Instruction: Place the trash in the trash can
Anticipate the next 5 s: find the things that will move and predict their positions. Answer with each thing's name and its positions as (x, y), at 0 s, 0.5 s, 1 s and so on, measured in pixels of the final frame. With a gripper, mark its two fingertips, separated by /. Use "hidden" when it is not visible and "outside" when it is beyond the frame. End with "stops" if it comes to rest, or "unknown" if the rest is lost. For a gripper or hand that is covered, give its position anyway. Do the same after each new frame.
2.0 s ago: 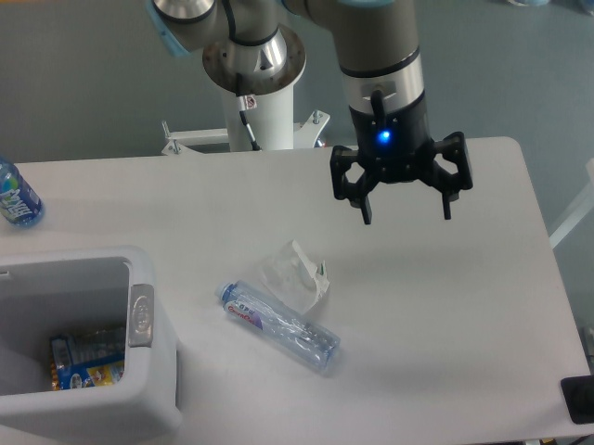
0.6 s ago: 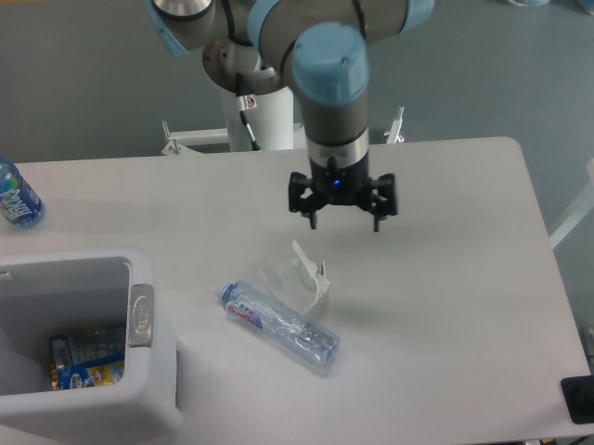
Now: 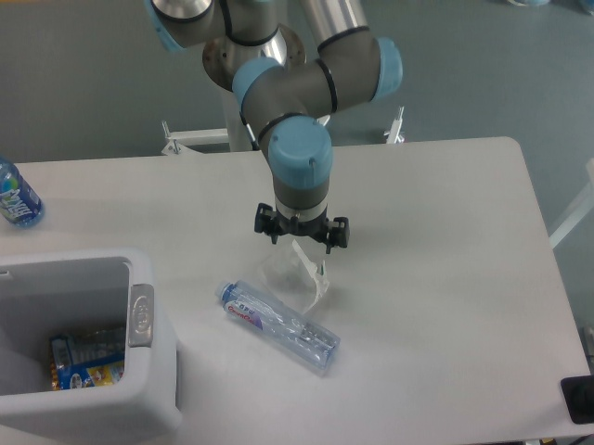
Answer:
white plastic wrapper: (294, 277) (294, 277) (297, 274) (309, 262) (320, 255) (289, 263) (178, 288) (134, 323) (91, 359) stops
gripper: (329, 247)/(280, 238) (326, 262)/(279, 252) (316, 256)/(313, 255) (334, 239)/(334, 239) (346, 231)/(346, 231) (335, 239)/(335, 239) (194, 258)/(194, 258) (70, 297)/(57, 293) (95, 291)/(14, 267) (212, 302)/(134, 300) (328, 303)/(273, 330)

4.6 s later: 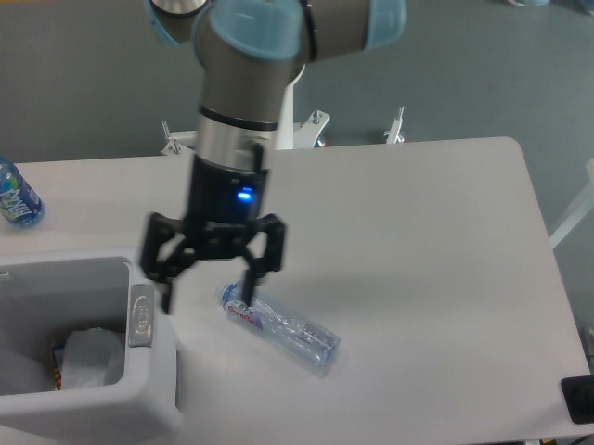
clear plastic bottle: (280, 325) (280, 325) (280, 325) (280, 325) (280, 325) (280, 325) (280, 325) (281, 322) (284, 314) (311, 306) (349, 283)
gripper: (248, 301)/(175, 308) (347, 307)/(297, 338) (369, 319)/(332, 354) (366, 328)/(333, 364) (356, 332)/(323, 368) (341, 335)/(306, 369) (342, 335)/(311, 367) (338, 340)/(314, 364) (337, 342)/(317, 362) (355, 335)/(334, 356) (435, 300)/(410, 326)

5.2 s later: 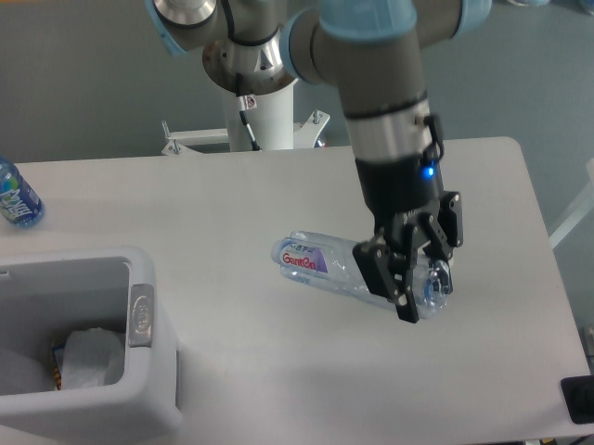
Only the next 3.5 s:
clear plastic bottle: (362, 273) (332, 270) (302, 266) (210, 292) (119, 323) (75, 344) (100, 337) (105, 333)
gripper: (448, 286)/(421, 311) (427, 285)/(394, 304) (393, 287)/(357, 302) (277, 315)/(231, 323) (146, 371)/(93, 373) (100, 382)/(42, 381) (120, 361)/(19, 353) (334, 309)/(232, 318)

